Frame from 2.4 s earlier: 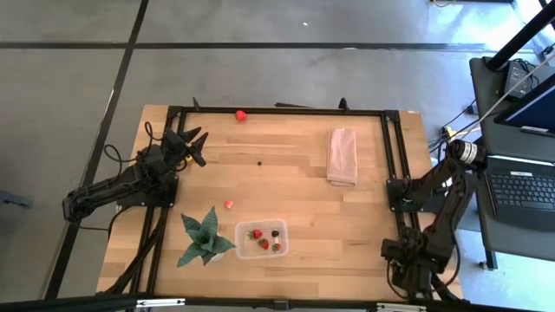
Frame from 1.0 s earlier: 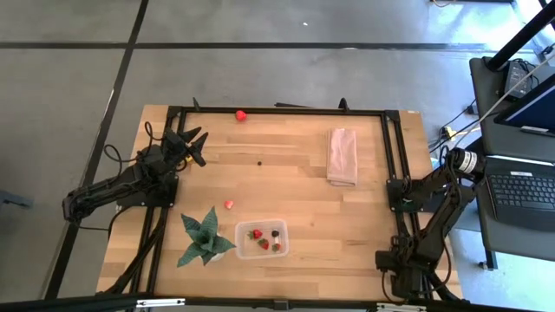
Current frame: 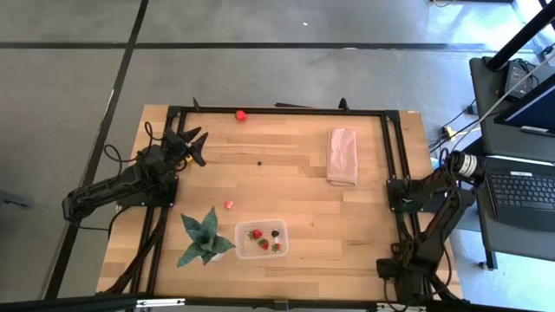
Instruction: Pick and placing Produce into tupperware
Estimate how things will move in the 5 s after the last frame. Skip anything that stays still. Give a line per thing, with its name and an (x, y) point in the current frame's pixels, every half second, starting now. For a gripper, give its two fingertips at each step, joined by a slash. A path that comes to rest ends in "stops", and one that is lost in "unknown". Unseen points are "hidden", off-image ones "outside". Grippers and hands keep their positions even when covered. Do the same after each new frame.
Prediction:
robot's right gripper: (406, 289)/(404, 273) (406, 287)/(405, 272) (405, 286)/(404, 271) (405, 288)/(403, 272) (404, 288)/(400, 272) (403, 286)/(400, 271) (404, 281)/(402, 271) (405, 280)/(403, 272) (398, 277)/(397, 269) (344, 251)/(344, 244) (265, 210)/(266, 204)

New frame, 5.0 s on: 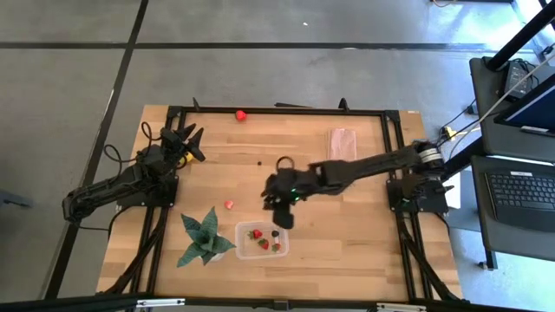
clear plastic container: (262, 239) (267, 249) (271, 253) (269, 254) (257, 269) (253, 273) (254, 272) (255, 272) (259, 266) (261, 262) (261, 261)
red strawberry: (256, 234) hidden hidden (259, 250) (250, 258) (247, 261) (248, 260) (248, 259) (249, 256) stops
red strawberry: (264, 244) hidden hidden (268, 257) (259, 270) (257, 274) (257, 273) (258, 272) (262, 266) (264, 262) (264, 262)
small red strawberry: (277, 247) hidden hidden (281, 265) (269, 278) (266, 282) (267, 282) (268, 281) (274, 276) (277, 272) (277, 271)
blackberry: (275, 233) hidden hidden (274, 262) (270, 267) (269, 268) hidden hidden hidden hidden hidden
robot's right gripper: (265, 210)/(266, 204) (265, 233)/(265, 227) (266, 238)/(266, 232) (262, 240)/(261, 233) (263, 245)/(263, 239) (270, 268)/(267, 261) (269, 281)/(266, 274) (269, 279)/(266, 271) (272, 276)/(267, 265) (269, 264)/(263, 249) (262, 238)/(258, 220)

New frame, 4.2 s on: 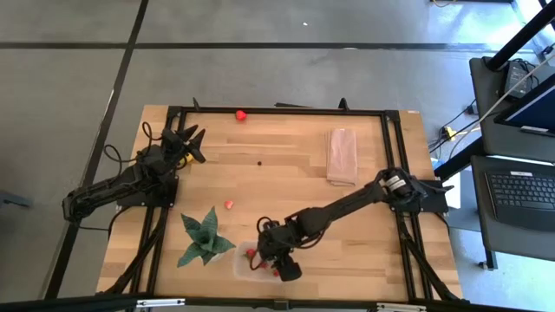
robot's left gripper: (198, 125)/(204, 129) (198, 126)/(204, 130) (201, 128)/(206, 131) (201, 128)/(207, 132) (200, 127)/(208, 133) (197, 124)/(206, 129) (197, 124)/(207, 130) (198, 123)/(208, 132) (192, 124)/(205, 135) (199, 133)/(212, 142) (184, 142)/(199, 151)
robot's right gripper: (273, 270)/(268, 257) (266, 261)/(261, 246) (269, 208)/(268, 190) (285, 187)/(287, 170) (322, 164)/(326, 152) (338, 152)/(343, 140) (340, 142)/(347, 130) (345, 141)/(351, 131) (349, 135)/(356, 125) stops

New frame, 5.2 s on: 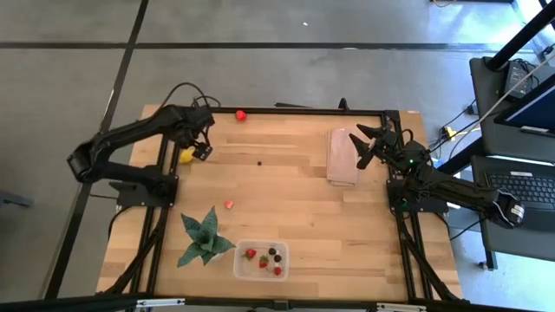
robot's left gripper: (183, 142)/(198, 152) (182, 143)/(195, 153) (182, 147)/(194, 158) (179, 153)/(191, 163) (181, 153)/(194, 163) (182, 154)/(194, 163) (181, 156)/(192, 164) (181, 158)/(192, 165) (183, 157)/(194, 163) stops

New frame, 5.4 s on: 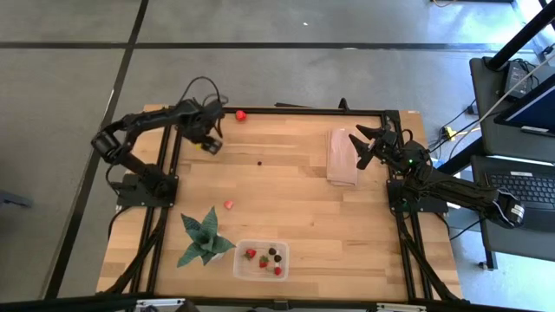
red strawberry: (264, 262) (264, 262) (264, 262) (264, 262) (264, 262) (264, 262) hidden hidden (246, 267) stops
yellow lemon: (199, 142) (244, 122) (252, 166) (261, 209) (270, 252) (266, 258) hidden (265, 268) stops
robot's left gripper: (197, 142)/(205, 147) (247, 121)/(251, 129) (260, 201)/(255, 214) (268, 237)/(263, 250) (276, 245)/(270, 256) (272, 251)/(266, 263) (272, 252)/(265, 265) (272, 250)/(264, 266) (269, 224)/(263, 241) (258, 174)/(258, 190) (268, 124)/(274, 138)
robot's right gripper: (349, 135)/(356, 126) (348, 137)/(353, 128) (348, 142)/(350, 133) (341, 154)/(343, 146) (339, 162)/(341, 154) stops

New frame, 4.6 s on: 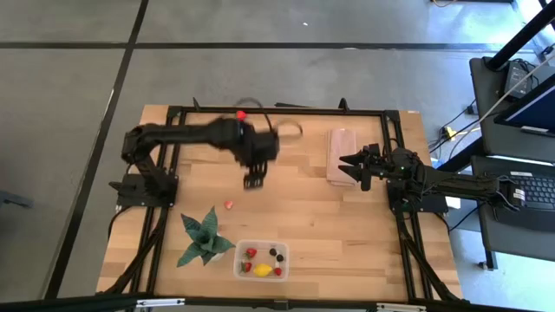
robot's left gripper: (258, 160)/(260, 176) (267, 127)/(272, 140) (263, 141)/(270, 153) (256, 150)/(265, 161) (259, 154)/(267, 164) (258, 158)/(267, 168) (258, 160)/(265, 168) (259, 162)/(263, 167) (260, 164)/(261, 165) (264, 162)/(264, 163) (269, 160)/(269, 161)

